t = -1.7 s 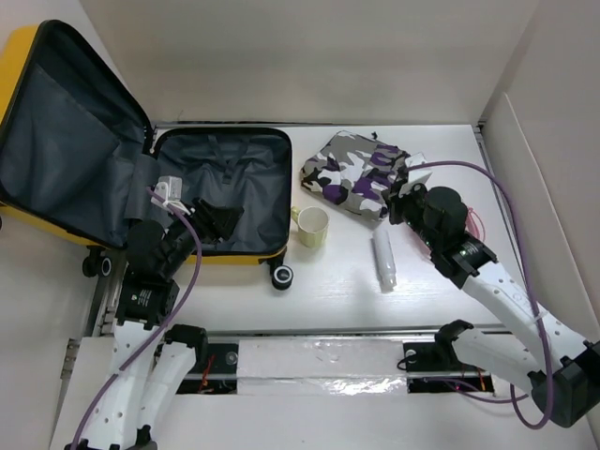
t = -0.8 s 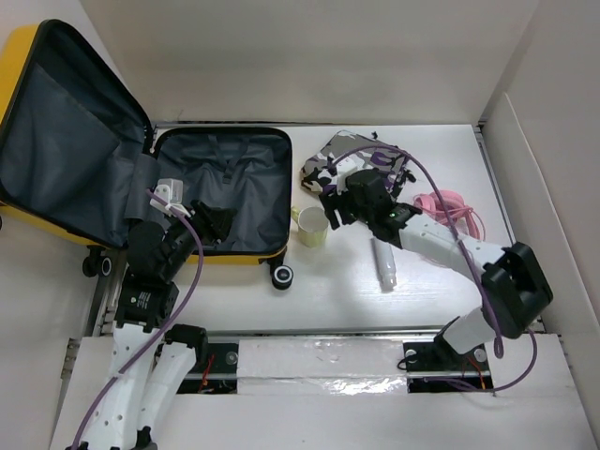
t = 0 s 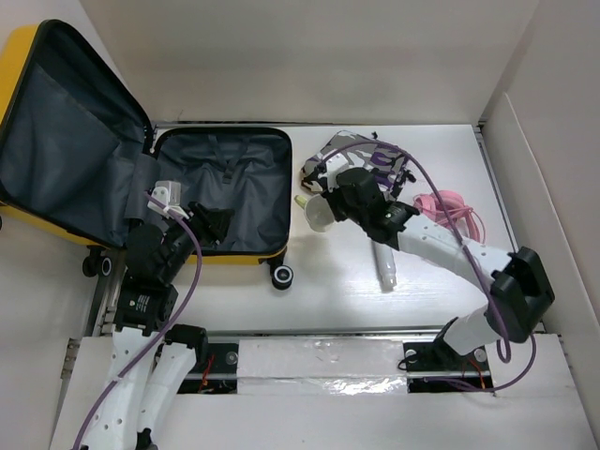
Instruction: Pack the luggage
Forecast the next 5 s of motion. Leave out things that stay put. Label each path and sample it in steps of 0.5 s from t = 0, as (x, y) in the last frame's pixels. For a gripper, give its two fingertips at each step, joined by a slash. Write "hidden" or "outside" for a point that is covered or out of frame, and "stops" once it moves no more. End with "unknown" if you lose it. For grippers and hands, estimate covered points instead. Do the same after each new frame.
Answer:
pale yellow mug: (317, 213) (290, 215) (264, 218) (254, 223) stops
white bottle: (384, 257) (384, 257) (384, 257) (384, 257) (384, 257) (341, 241) (287, 221) (238, 207) (220, 226) stops
robot's right gripper: (330, 199)/(331, 198) (262, 171)/(263, 170) (263, 190)/(265, 187) (285, 169)/(287, 167) (378, 233)/(404, 230) (374, 243)/(387, 241) (327, 224)/(339, 219) (222, 189)/(234, 186) (212, 192)/(233, 186) (418, 183)/(420, 184) (422, 222)/(445, 228)

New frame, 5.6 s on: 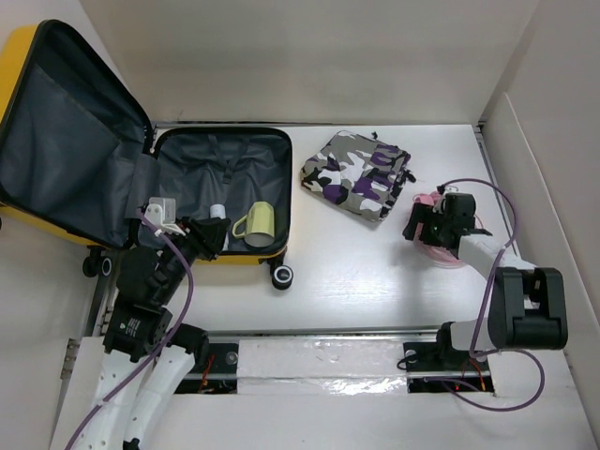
pink headphones: (447, 228) (443, 221) (312, 172) (212, 178) (195, 192) stops
purple camouflage garment: (358, 174) (358, 174) (358, 174) (358, 174) (358, 174) (358, 174) (358, 174) (359, 174) (364, 170) (361, 167) (280, 165)
robot's left gripper: (222, 216)/(227, 216) (222, 217)/(227, 217) (216, 214)/(221, 214) (199, 214)/(207, 214) (218, 206)/(223, 206) (324, 192)/(324, 192) (336, 204)/(361, 190) (331, 204)/(349, 184) (341, 190)/(341, 190) (336, 175)/(337, 175) (247, 143)/(248, 143)
robot's right gripper: (403, 232)/(427, 237) (415, 229)/(422, 230) (304, 183)/(310, 179) (206, 196)/(225, 178) (352, 147)/(352, 147) (408, 178)/(429, 180) (426, 174)/(453, 178) (416, 180)/(441, 180) stops

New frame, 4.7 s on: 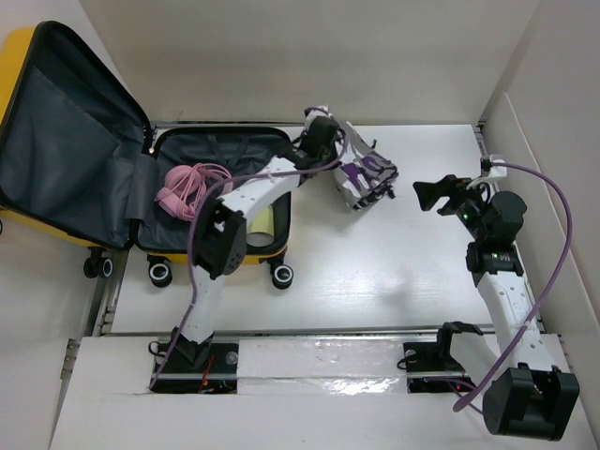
yellow Pikachu suitcase: (141, 167) (141, 167) (141, 167) (141, 167) (141, 167) (157, 162) (187, 163) (212, 179) (217, 185) stops
purple camouflage garment: (358, 166) (242, 164) (229, 175) (217, 187) (217, 187) (217, 187) (217, 187) hidden hidden hidden hidden
robot's left gripper: (331, 158)/(332, 158) (203, 165)/(203, 164) (165, 192)/(177, 183) (83, 219)/(87, 211) (58, 244)/(67, 222) (76, 210)/(76, 210) (164, 193)/(166, 192) (235, 205)/(252, 214) (184, 138)/(186, 137) (112, 162)/(112, 162) (136, 205)/(136, 205)
robot's right gripper: (415, 182)/(439, 180) (414, 182)/(439, 180) (412, 183)/(433, 181) (406, 187)/(407, 187) (394, 188)/(398, 186) (385, 190)/(389, 188) (382, 192)/(386, 190) (385, 190)/(390, 189) (381, 190)/(381, 190) stops

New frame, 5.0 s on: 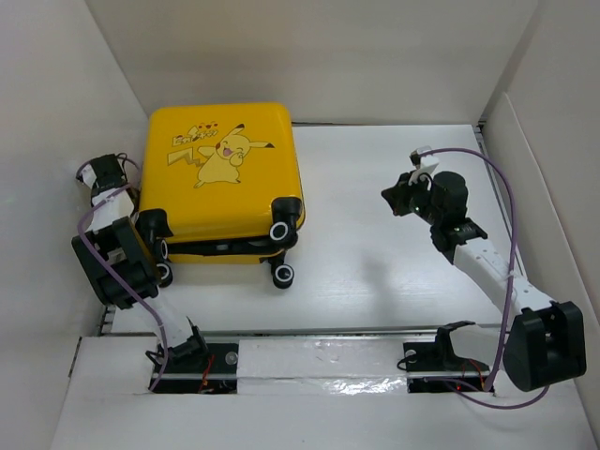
yellow Pikachu suitcase: (221, 186) (266, 188) (288, 191) (296, 190) (305, 186) (306, 186) (306, 186) (305, 186) (304, 187) (302, 188) (298, 196)
robot's left gripper: (139, 205)/(139, 205) (185, 206)/(185, 206) (225, 236)/(225, 236) (242, 261)/(242, 261) (259, 250)/(263, 249) (226, 144)/(236, 132) (193, 99)/(197, 94) (231, 132)/(237, 125) (231, 169)/(236, 164) (219, 212)/(223, 207) (256, 262)/(262, 258)
robot's right gripper: (381, 191)/(381, 191) (387, 193)/(391, 193) (387, 191)/(396, 190) (364, 137)/(376, 135) (409, 184)/(409, 184) (400, 209)/(401, 209) (399, 216)/(399, 216) (393, 213)/(393, 213) (389, 193)/(389, 193) (361, 150)/(361, 150) (327, 121)/(347, 115)

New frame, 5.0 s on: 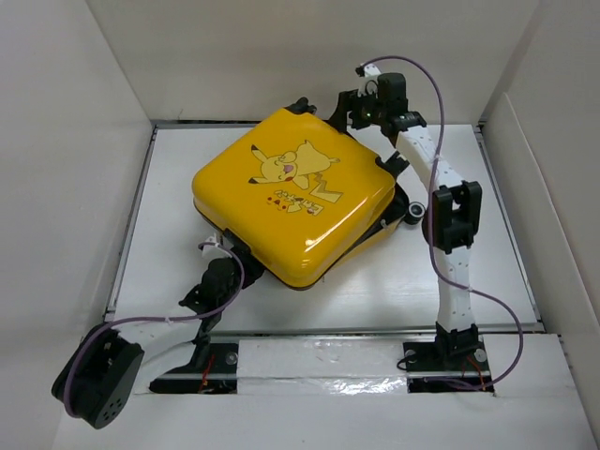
yellow Pikachu suitcase: (298, 196) (308, 188) (317, 184) (324, 181) (327, 179) (328, 178) (333, 172) (315, 172) (299, 170) (293, 170) (293, 170)
robot's left gripper: (256, 262)/(262, 258) (262, 254)/(265, 253) (262, 245)/(264, 244) (262, 225)/(264, 224) (245, 228)/(256, 224) (254, 226)/(262, 223) (264, 210)/(264, 210) (261, 226)/(263, 225) (270, 246)/(272, 246) (275, 249)/(275, 249) (290, 240)/(291, 240)
robot's right gripper: (327, 121)/(347, 115) (385, 130)/(385, 130) (350, 262)/(356, 257) (357, 250)/(361, 248) (375, 241)/(377, 240) (384, 240)/(384, 240) (413, 220)/(413, 220) (391, 208)/(391, 208) (368, 193)/(368, 193) (373, 237)/(379, 234) (356, 227)/(366, 220)

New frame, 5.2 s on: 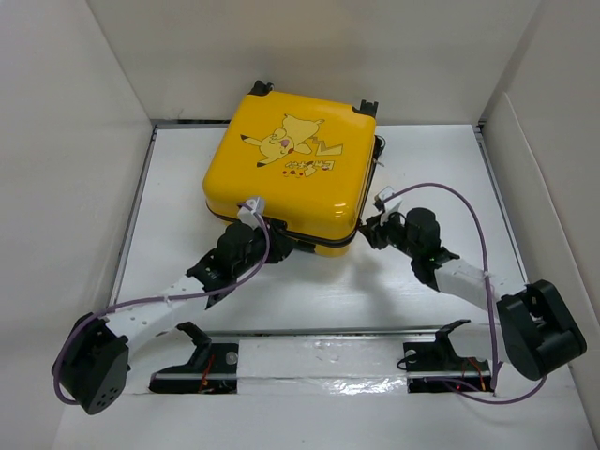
yellow Pikachu suitcase: (293, 170) (294, 170) (295, 170) (294, 170) (292, 171) (298, 171) (317, 178) (330, 183) (337, 182) (342, 180) (342, 180)
robot's left gripper: (293, 241)/(294, 241) (313, 241)/(313, 241) (320, 241)/(321, 241) (315, 243)/(321, 244) (195, 173)/(201, 165) (199, 185)/(203, 178) (226, 212)/(230, 207) (247, 232)/(251, 228) (261, 234)/(267, 231) (263, 229)/(268, 226) (242, 205)/(247, 201)
robot's right gripper: (357, 227)/(365, 220) (358, 223)/(358, 223) (350, 256)/(350, 256) (327, 258)/(327, 258) (327, 261)/(327, 261) (318, 260)/(318, 260) (279, 261)/(279, 261) (296, 278)/(296, 278) (412, 196)/(439, 197) (419, 153)/(440, 162) (397, 143)/(420, 151)

